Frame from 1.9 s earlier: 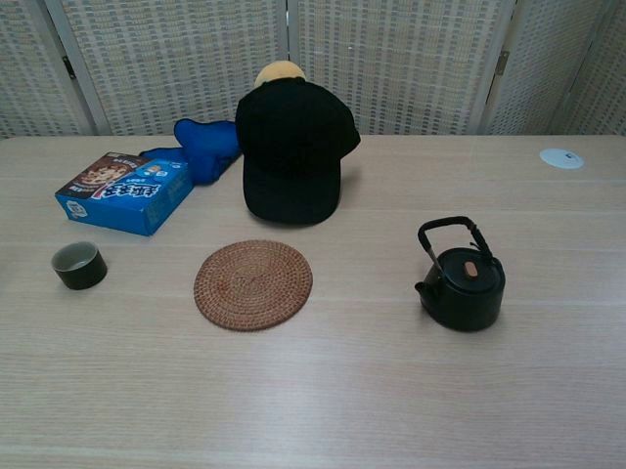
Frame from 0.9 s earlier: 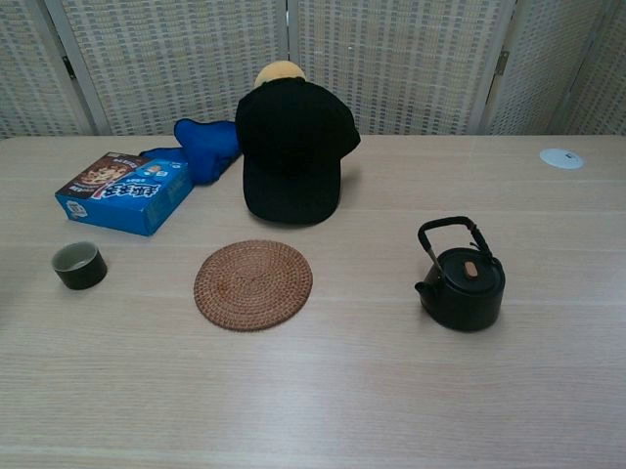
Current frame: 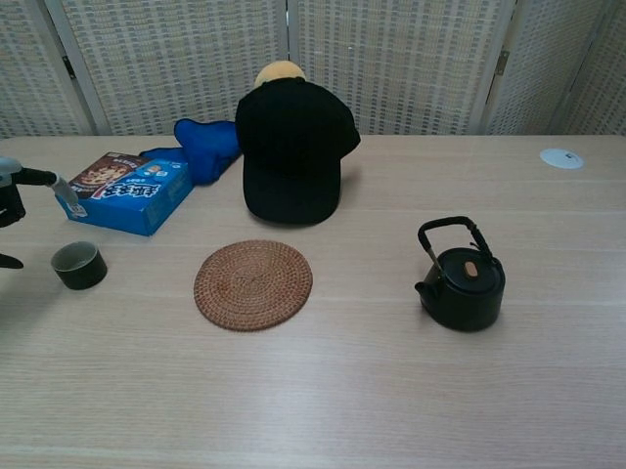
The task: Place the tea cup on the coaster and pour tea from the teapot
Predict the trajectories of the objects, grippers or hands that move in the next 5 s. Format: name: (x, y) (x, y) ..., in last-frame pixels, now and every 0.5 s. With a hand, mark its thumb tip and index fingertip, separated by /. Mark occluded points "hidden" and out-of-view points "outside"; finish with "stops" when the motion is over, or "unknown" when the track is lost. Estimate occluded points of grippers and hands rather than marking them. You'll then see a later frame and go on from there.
small dark tea cup: (79, 266) (79, 266) (79, 265) (83, 263) (96, 256) (148, 248) (223, 254) (245, 264) (251, 270) stops
left robot hand: (22, 266)/(75, 203) (53, 275)/(95, 226) (67, 275)/(100, 239) (74, 275)/(103, 244) (85, 270)/(117, 239) (136, 261)/(170, 231) (209, 268)/(246, 238) (231, 277)/(267, 249) (240, 282)/(275, 257) (221, 271)/(271, 224) (106, 225)/(146, 160)

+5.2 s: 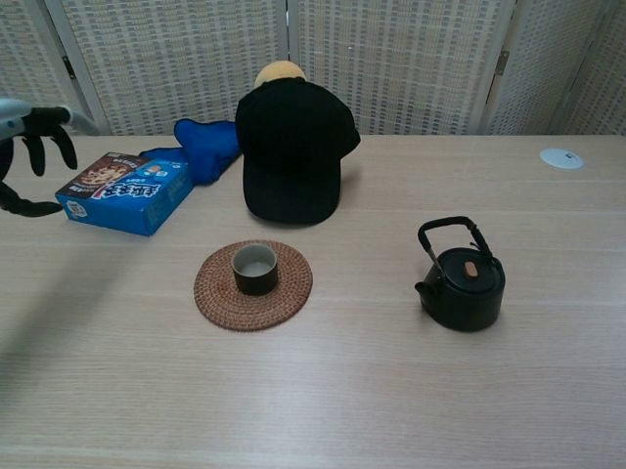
right robot hand: outside outside (582, 254)/(502, 174) (492, 205)/(436, 174) (446, 200)/(399, 187) (436, 215)/(393, 202) (452, 215)/(400, 199) (487, 255)/(422, 216) (518, 306)/(454, 242) (514, 327)/(482, 274) (498, 336)/(490, 293)

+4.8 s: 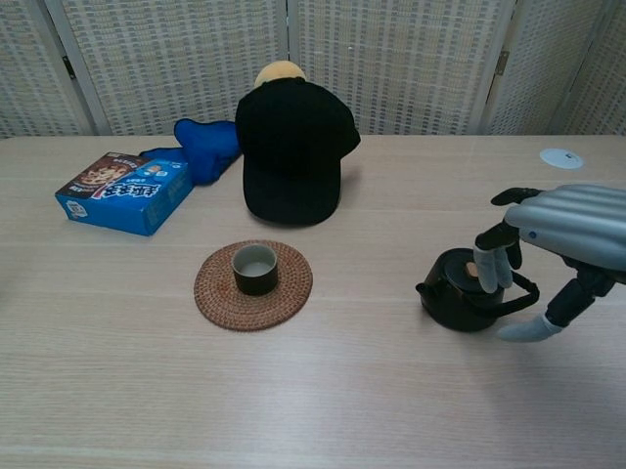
black teapot: (468, 290) (468, 290) (468, 290) (469, 293) (473, 296) (477, 297) (479, 293) (486, 287) (495, 281) (499, 285) (497, 290)
right robot hand: (499, 334)/(490, 290) (496, 339)/(490, 298) (495, 352)/(489, 310) (507, 371)/(502, 326) (515, 381)/(521, 338) (523, 360)/(524, 320) (508, 316)/(498, 270) (474, 291)/(491, 241) (475, 285)/(495, 235) (469, 280)/(501, 237) (466, 257)/(500, 240)

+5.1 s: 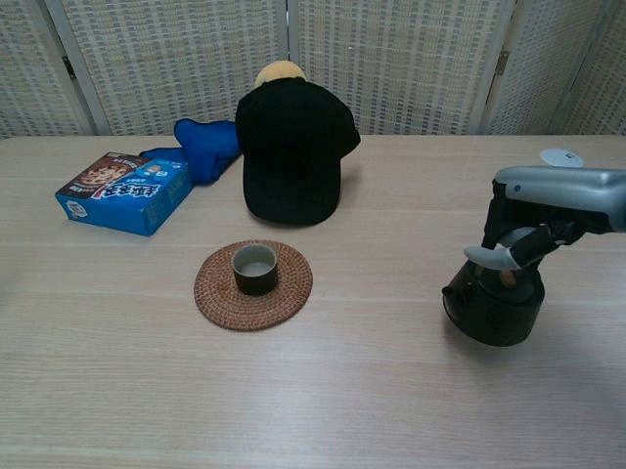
black teapot: (496, 290) (475, 261) (403, 234) (349, 215) (328, 215) (310, 212) (300, 212) (296, 202) (293, 197) (291, 194) (289, 193)
right robot hand: (466, 251)/(500, 240) (443, 220)/(478, 212) (367, 198)/(397, 190) (305, 188)/(333, 177) (281, 192)/(307, 180) (259, 197)/(284, 181) (248, 206)/(270, 187) (244, 202)/(264, 182) (240, 201)/(259, 181) (236, 202)/(255, 183) (232, 206)/(250, 186)

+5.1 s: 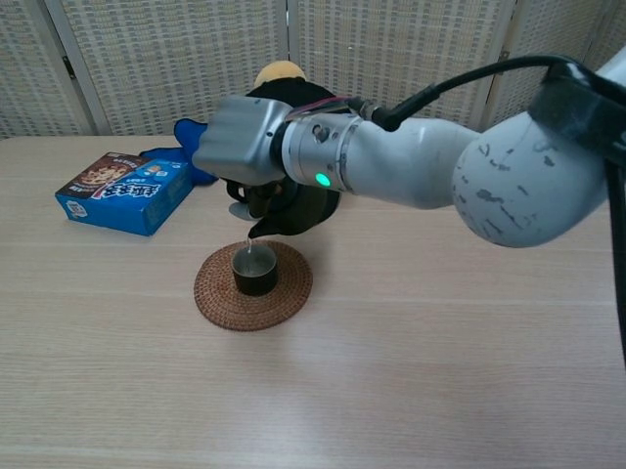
black teapot: (289, 193) (289, 194) (289, 194) (291, 196) (291, 198) (292, 200) (327, 191) (420, 206) (459, 233) (472, 248) (477, 260)
right robot hand: (231, 207)/(249, 187) (232, 208)/(250, 189) (232, 209)/(250, 189) (236, 211)/(255, 191) (239, 212)/(257, 191) (237, 200)/(257, 180) (281, 159)/(308, 147) (384, 170)/(416, 153) (416, 216)/(450, 179) (427, 234)/(462, 198) (432, 249)/(467, 214)

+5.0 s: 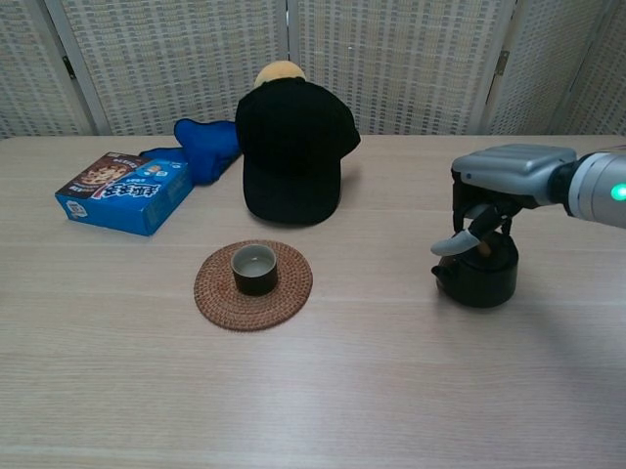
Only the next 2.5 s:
right robot hand: (432, 249)/(467, 214) (434, 259)/(468, 224) (437, 265)/(468, 232) (438, 242)/(441, 208) (483, 202)/(471, 150) outside

